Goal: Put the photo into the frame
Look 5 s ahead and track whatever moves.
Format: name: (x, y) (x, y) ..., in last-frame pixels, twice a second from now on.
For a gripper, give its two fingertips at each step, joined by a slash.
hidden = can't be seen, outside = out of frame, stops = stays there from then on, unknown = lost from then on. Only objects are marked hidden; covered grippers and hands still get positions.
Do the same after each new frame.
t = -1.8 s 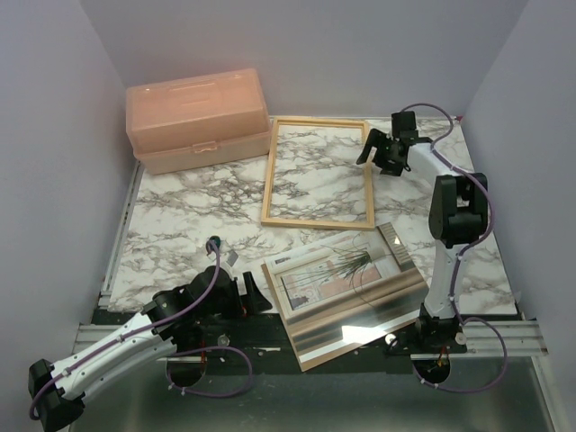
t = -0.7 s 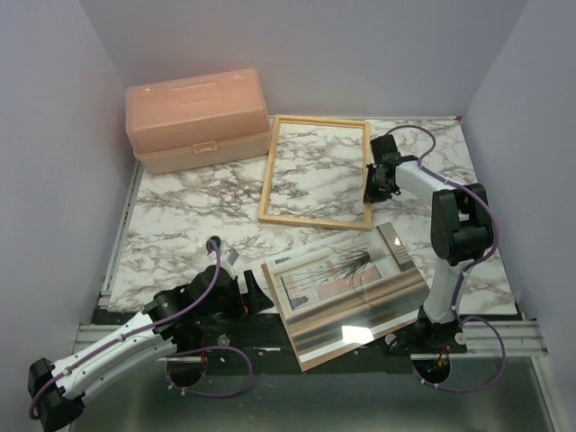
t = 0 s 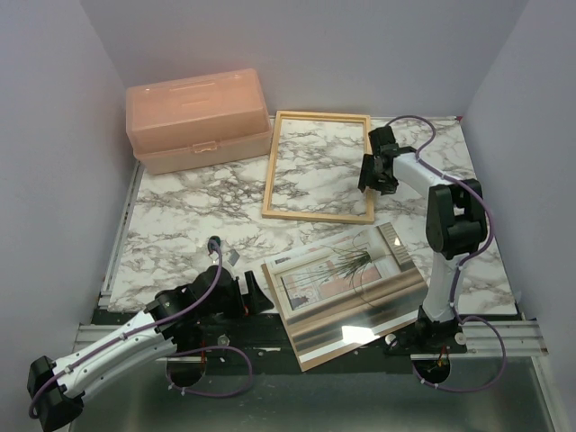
photo print of a plant: (347, 288) (347, 288) (347, 288) (347, 288) (331, 292) (326, 293) stops
clear plastic sheet: (347, 288) (347, 288) (347, 288) (347, 288) (331, 292) (326, 293) stops
brown backing board: (347, 293) (347, 293) (347, 293) (347, 293) (330, 297) stops
robot's left gripper: (249, 309)/(272, 304) (257, 308)/(278, 302) (271, 312)/(288, 304) (272, 314)/(290, 305) (270, 308)/(287, 298) (255, 298)/(280, 291) (263, 291)/(288, 289) (261, 300)/(286, 298) (264, 294)/(289, 292) (251, 304)/(276, 299) (250, 306)/(276, 299)
robot's right gripper: (364, 190)/(383, 193) (371, 200)/(398, 207) (390, 224)/(417, 238) (382, 232)/(407, 248) (374, 241)/(394, 259) (374, 240)/(396, 259) (340, 239)/(355, 247) (345, 210)/(361, 217) (353, 215)/(372, 223) (357, 235)/(381, 245) (370, 244)/(398, 258)

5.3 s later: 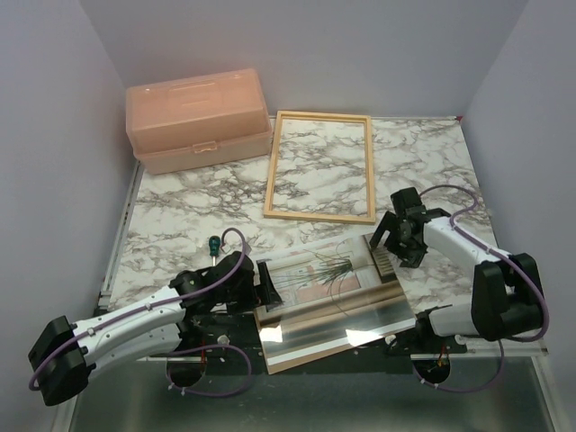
photo print of a plant: (326, 293) (328, 292) (324, 289) (319, 293) (319, 293) (317, 293) (313, 293) (310, 292) stops
clear plastic sheet: (326, 293) (328, 292) (325, 291) (320, 297) (321, 298) (318, 297) (314, 295) (311, 294) stops
robot's left gripper: (254, 307)/(280, 299) (258, 305)/(283, 299) (266, 298)/(289, 292) (240, 305)/(268, 298) (248, 311)/(273, 303) (251, 306)/(272, 297) (245, 302)/(270, 293) (239, 296)/(268, 292) (239, 300)/(267, 295) (244, 291)/(264, 284) (248, 286)/(260, 281)
robot's right gripper: (374, 249)/(401, 264) (370, 250)/(396, 265) (366, 244)/(392, 259) (364, 256)/(390, 272) (362, 256)/(388, 272) (362, 256)/(387, 271) (359, 254)/(383, 270) (357, 254)/(380, 270) (357, 254)/(380, 270) (353, 254)/(375, 271) (350, 254)/(371, 271)

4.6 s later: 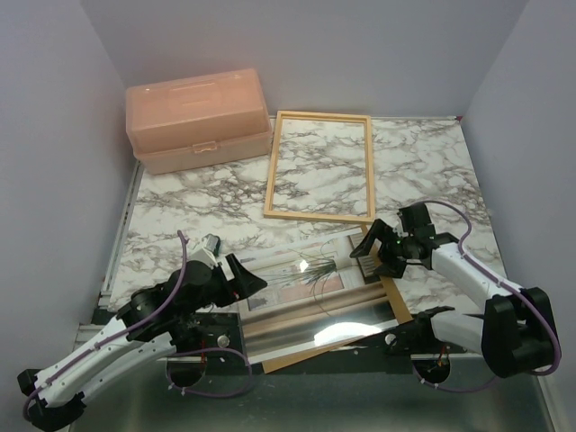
clear plastic sheet: (310, 293) (310, 291) (310, 290) (311, 287) (312, 278) (313, 266) (309, 250) (303, 256) (300, 261) stops
robot's left gripper: (246, 289)/(265, 282) (248, 286)/(257, 282) (249, 288)/(250, 288) (254, 280)/(255, 280) (262, 262)/(263, 262) (274, 231)/(274, 231) (259, 198)/(259, 198) (245, 213)/(245, 213) (239, 223)/(239, 222) (242, 224)/(242, 224) (245, 247)/(245, 246)
robot's right gripper: (352, 254)/(374, 271) (351, 254)/(371, 271) (351, 253)/(372, 270) (352, 245)/(371, 261) (348, 244)/(364, 259) (347, 239)/(361, 254) (348, 239)/(362, 253) (348, 241)/(362, 258) (331, 270)/(346, 286) (309, 265)/(323, 282) (315, 246)/(324, 262)

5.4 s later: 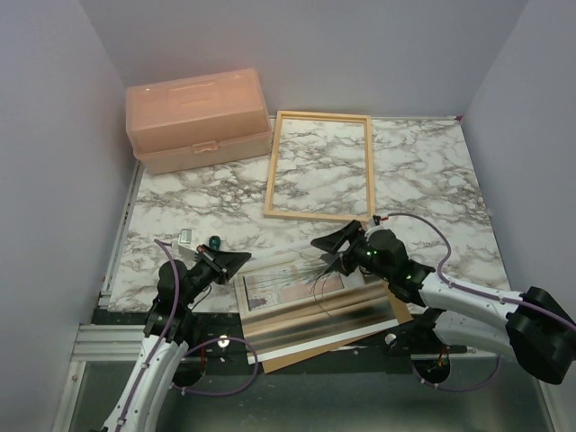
wooden picture frame: (320, 166) (320, 166) (320, 166) (320, 166) (320, 166) (320, 166) (320, 166) (320, 165) (327, 177) (331, 196) (325, 222)
clear plastic sheet: (304, 261) (308, 255) (312, 245) (323, 232) (337, 226) (345, 230) (345, 241) (345, 241) (346, 236) (347, 230) (350, 230)
robot's left gripper: (249, 254)/(249, 253) (253, 257)/(253, 257) (250, 266)/(257, 253) (242, 271)/(259, 258) (241, 245)/(265, 235) (252, 219)/(277, 213) (256, 208)/(274, 205) (267, 208)/(270, 208) (268, 203)/(272, 202) (268, 235)/(271, 234) (258, 268)/(262, 268)
robot's right gripper: (313, 241)/(322, 255) (318, 239)/(321, 243) (323, 234)/(324, 234) (332, 228)/(332, 229) (349, 226)/(349, 226) (359, 237)/(360, 237) (358, 250)/(358, 251) (358, 251)/(358, 252) (358, 248)/(359, 248) (358, 237)/(359, 238) (368, 235)/(368, 236)

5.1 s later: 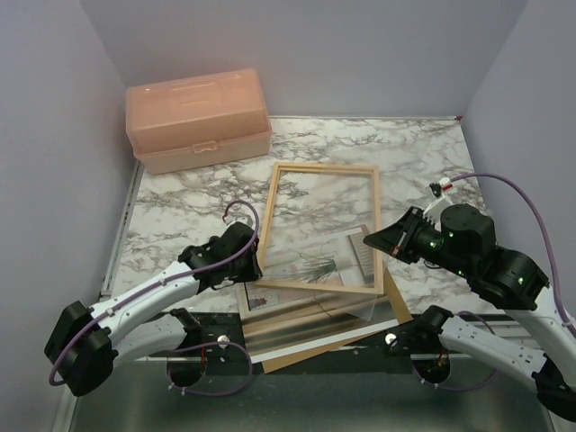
wooden picture frame: (323, 227) (318, 239) (317, 240) (315, 241) (315, 242) (315, 243) stops
clear plastic sheet: (351, 230) (347, 236) (330, 228) (314, 219) (315, 211) (323, 211) (324, 216) (323, 223) (322, 229) (322, 233) (321, 235)
robot's left gripper: (256, 274)/(260, 274) (253, 290)/(260, 290) (242, 295)/(265, 291) (240, 291)/(262, 286) (234, 286)/(253, 280) (244, 280)/(251, 279) (246, 281)/(247, 281) (240, 291)/(249, 289) (246, 289)/(249, 288) stops
robot's right gripper: (366, 237)/(367, 238) (360, 244)/(361, 244) (351, 246)/(352, 246) (326, 234)/(326, 234) (333, 213)/(334, 214) (345, 211)/(345, 211) (347, 216)/(347, 216) (351, 219)/(351, 219) (348, 227)/(348, 227) (345, 224)/(346, 224) (344, 229)/(344, 229)

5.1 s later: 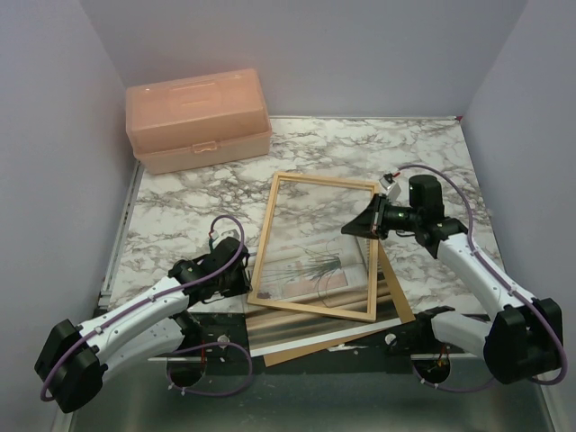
robot's right gripper: (343, 229)/(344, 229) (343, 230)/(343, 230) (343, 227)/(343, 227) (342, 230)/(342, 230) (343, 231)/(343, 232) (345, 232)/(345, 232) (341, 228)/(341, 228) (341, 232)/(341, 232) (344, 236)/(345, 237) (347, 240)/(347, 240) (347, 246)/(347, 246)

